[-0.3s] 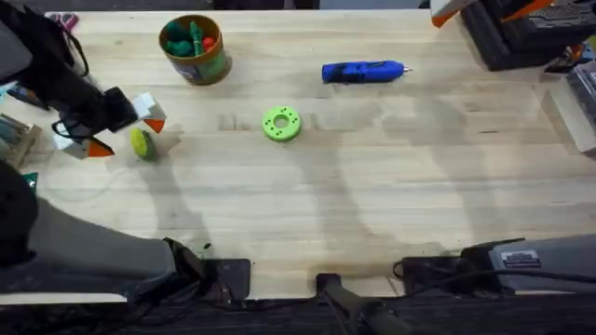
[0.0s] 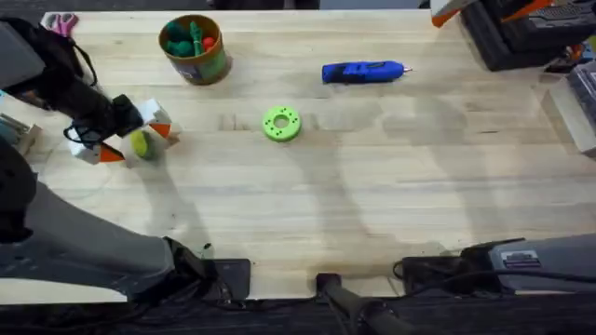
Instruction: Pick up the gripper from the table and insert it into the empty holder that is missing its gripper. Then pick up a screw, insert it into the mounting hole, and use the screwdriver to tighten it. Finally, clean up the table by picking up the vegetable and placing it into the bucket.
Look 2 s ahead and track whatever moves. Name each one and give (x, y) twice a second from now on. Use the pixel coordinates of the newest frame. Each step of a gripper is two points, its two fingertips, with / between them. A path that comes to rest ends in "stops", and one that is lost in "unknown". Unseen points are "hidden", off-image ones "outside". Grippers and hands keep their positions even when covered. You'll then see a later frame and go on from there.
yellow-green toy vegetable: (143, 144) (148, 137) (153, 85) (166, 17) (181, 24)
left gripper: (125, 159)/(167, 139) (138, 143)/(165, 135) (146, 83)/(166, 82) (158, 12)/(178, 12) (174, 20)/(193, 18)

